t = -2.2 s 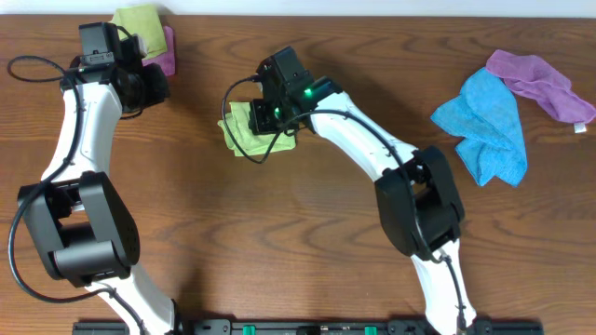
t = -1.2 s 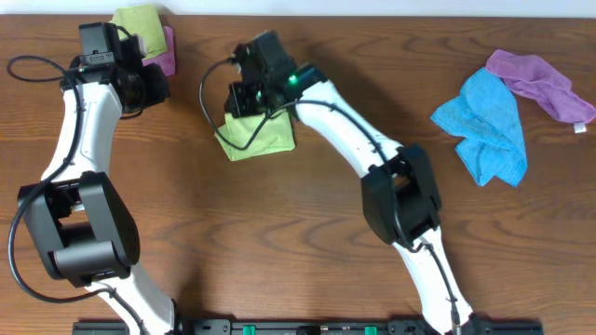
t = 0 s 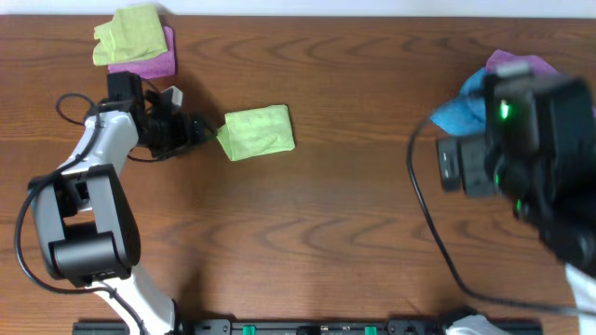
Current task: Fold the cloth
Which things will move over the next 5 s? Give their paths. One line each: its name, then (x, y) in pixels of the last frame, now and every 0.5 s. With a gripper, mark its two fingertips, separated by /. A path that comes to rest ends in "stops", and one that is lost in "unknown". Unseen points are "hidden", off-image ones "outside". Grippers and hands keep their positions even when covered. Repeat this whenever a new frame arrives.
folded green cloth: (258, 132) (258, 132) (258, 132) (276, 131) (292, 123) (264, 83) (209, 36) (153, 19) (144, 23) (143, 31) (140, 32)
robot's left gripper: (193, 144)/(218, 133) (217, 134)/(246, 128) (225, 138)/(251, 128) (240, 137)/(262, 128) (274, 132)/(275, 131) (265, 81)/(265, 80) (195, 33)/(195, 33) (147, 9)/(148, 9) (125, 23)/(126, 23) (129, 40)/(129, 40) (89, 43)/(125, 41)
robot's right gripper: (448, 151)/(522, 137) (481, 240)/(552, 245) (475, 240)/(545, 246) (474, 233)/(543, 240) (468, 235)/(535, 241) (469, 241)/(535, 247) (469, 240)/(535, 248) (471, 239)/(534, 255) (474, 235)/(532, 259) (475, 226)/(528, 253) (472, 225)/(524, 252)

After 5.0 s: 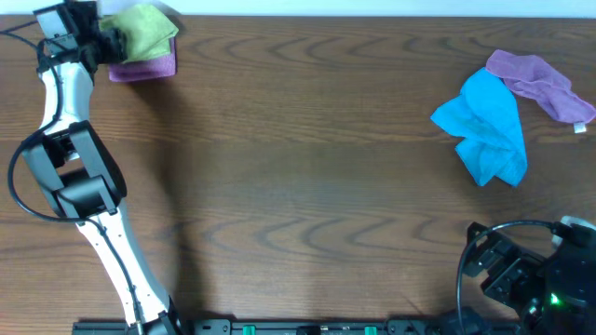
robot's left gripper: (93, 43)/(125, 41) (71, 45)/(110, 38) (64, 35)/(104, 27) (89, 42)/(89, 42) (107, 30)/(107, 30) (109, 32)/(109, 32) (121, 48)/(121, 48) (106, 4)/(107, 4) outside outside outside
robot's right gripper: (472, 225)/(524, 252) (471, 226)/(523, 253) (470, 227)/(522, 254) (471, 230)/(521, 256) (471, 232)/(521, 257) (471, 232)/(521, 257) (471, 232)/(521, 257) (470, 231)/(523, 258) (490, 228)/(547, 260) stops

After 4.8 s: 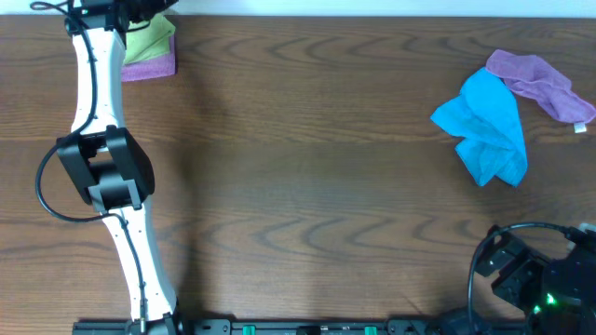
robot's left gripper: outside outside (100, 15)/(162, 20) (81, 164)/(152, 175) (123, 204)/(182, 215) (143, 196)/(193, 203) (138, 199)/(184, 196) (129, 200)/(174, 192) stops
robot's right gripper: (493, 228)/(549, 261) (493, 228)/(549, 261) (493, 228)/(550, 261) (493, 228)/(550, 261) (494, 228)/(550, 261) (494, 228)/(550, 260) (494, 228)/(550, 261) (494, 228)/(550, 261) (494, 228)/(550, 261) (494, 230)/(552, 262) (536, 235)/outside

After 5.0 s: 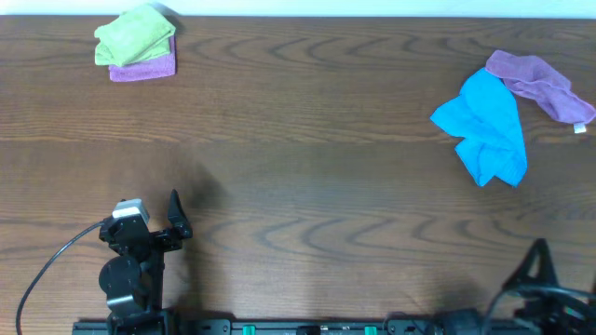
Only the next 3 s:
robot's right gripper: (536, 235)/outside (473, 201)/(526, 220) (454, 201)/(502, 220) (447, 204)/(494, 222) stops

